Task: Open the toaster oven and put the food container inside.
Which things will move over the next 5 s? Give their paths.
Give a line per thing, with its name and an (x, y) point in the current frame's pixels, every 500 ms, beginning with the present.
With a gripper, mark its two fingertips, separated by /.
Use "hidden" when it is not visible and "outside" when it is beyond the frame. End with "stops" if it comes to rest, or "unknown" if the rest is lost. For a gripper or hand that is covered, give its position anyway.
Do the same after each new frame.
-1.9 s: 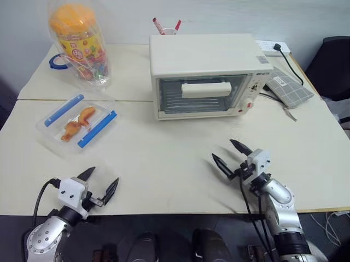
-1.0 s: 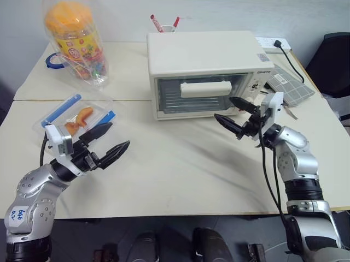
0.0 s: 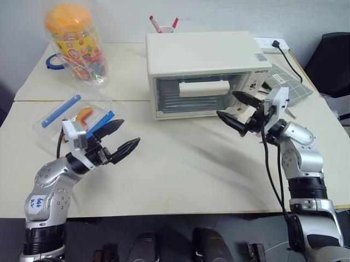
glass toaster oven door with white handle: (200, 96) (203, 104) (203, 114) (206, 130) (202, 136) stops
clear food container with blue clips: (77, 124) (77, 124) (77, 124) (77, 124) (77, 124) (77, 124) (77, 124) (73, 125) (76, 128) (96, 129) (141, 139)
left gripper: (124, 120)/(140, 138) (125, 117)/(141, 135) (154, 97)/(158, 103) (172, 125)/(173, 127) (169, 140)/(171, 143) (87, 134)/(101, 149) (36, 138)/(30, 169) (54, 133)/(53, 143) (58, 138)/(59, 141) (73, 131)/(73, 134) (115, 127)/(115, 130)
right gripper: (232, 92)/(217, 111) (229, 105)/(213, 127) (229, 121)/(215, 145) (252, 152)/(236, 174) (265, 145)/(246, 166) (226, 129)/(214, 157) (208, 132)/(199, 162) (206, 135)/(198, 165) (209, 137)/(199, 166) (227, 141)/(216, 168) (245, 146)/(230, 172)

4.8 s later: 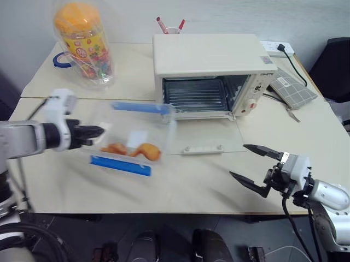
clear food container with blue clips: (130, 138) (157, 139) (184, 140) (200, 141) (200, 141) (200, 139) (200, 123) (200, 103) (196, 96) stops
left gripper: (104, 129)/(103, 132) (133, 125)/(132, 128) (162, 121)/(161, 124) (174, 116)/(174, 119) (154, 137)/(154, 140) (158, 152)/(159, 154) (176, 139)/(177, 142) (182, 120)/(183, 122) (178, 111)/(179, 113) (166, 122)/(167, 125) (145, 135)/(148, 142)
right gripper: (243, 145)/(229, 171) (249, 148)/(233, 173) (255, 151)/(236, 175) (262, 153)/(241, 176) (237, 176)/(226, 191) (212, 178)/(210, 184) (217, 147)/(216, 150) (223, 115)/(222, 118) (222, 101)/(221, 104) (226, 109)/(225, 112) (228, 126)/(227, 129)

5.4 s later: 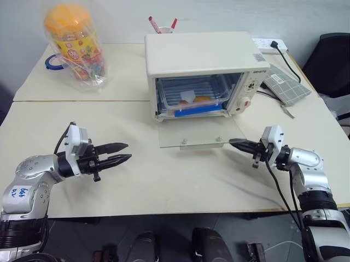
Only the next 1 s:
glass toaster oven door with white handle: (199, 133) (197, 104) (196, 94)
left gripper: (129, 145)/(132, 156) (120, 131)/(130, 149) (110, 144)/(123, 163)
right gripper: (230, 140)/(229, 142) (234, 100)/(233, 103) (238, 129)/(234, 143)

